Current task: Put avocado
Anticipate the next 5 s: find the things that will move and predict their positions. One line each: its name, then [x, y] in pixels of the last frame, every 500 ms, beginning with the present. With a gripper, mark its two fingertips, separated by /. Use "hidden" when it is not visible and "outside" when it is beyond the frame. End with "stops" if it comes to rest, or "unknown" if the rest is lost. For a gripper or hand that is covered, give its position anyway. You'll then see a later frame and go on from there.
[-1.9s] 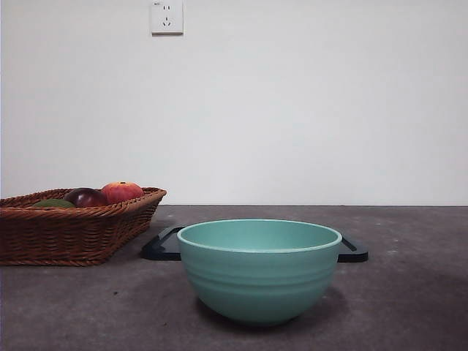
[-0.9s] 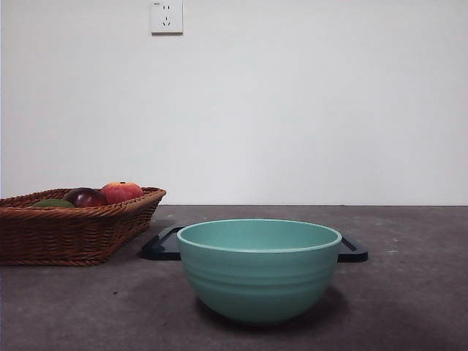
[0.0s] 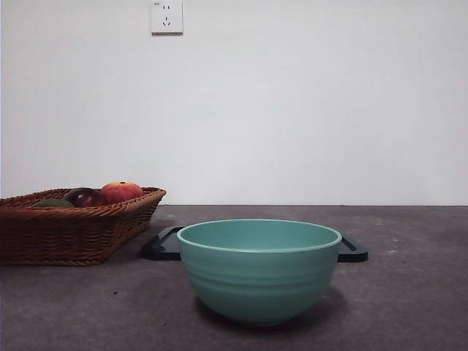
green avocado: [53, 219] [53, 219] [53, 219] [53, 219] [53, 219] [53, 219] [49, 207] [101, 113] [198, 101] [251, 206] [253, 251]
left black gripper: outside outside outside outside [2, 154]/[79, 141] [8, 214]/[83, 206] [18, 219]/[80, 214] [78, 124]/[139, 121] [170, 114]/[246, 109] [223, 214]/[302, 221] [224, 248]/[300, 249]

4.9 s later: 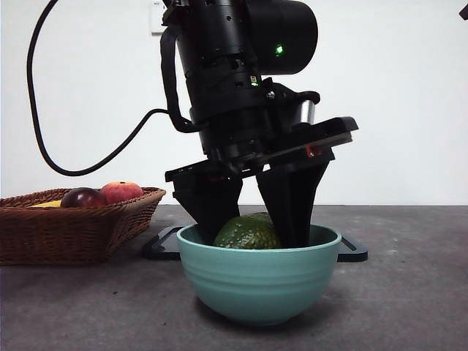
green avocado: [252, 250] [257, 260] [260, 267] [260, 267] [260, 267] [260, 267] [255, 266] [258, 254] [248, 235] [238, 220] [238, 220]
teal bowl: [260, 271] [260, 271] [260, 271] [260, 271] [260, 271] [260, 271] [260, 271] [265, 260] [253, 238] [242, 222] [242, 222]
left black gripper: [223, 260]/[298, 265] [227, 163]/[312, 137] [230, 102]/[321, 56] outside outside outside outside outside outside outside outside
right black gripper: outside outside outside outside [410, 54]/[462, 85] [307, 162]/[385, 181] [304, 251]/[366, 260] [317, 245]/[332, 246] [297, 228]/[304, 229] [276, 198]/[301, 201] [334, 100]/[403, 103]

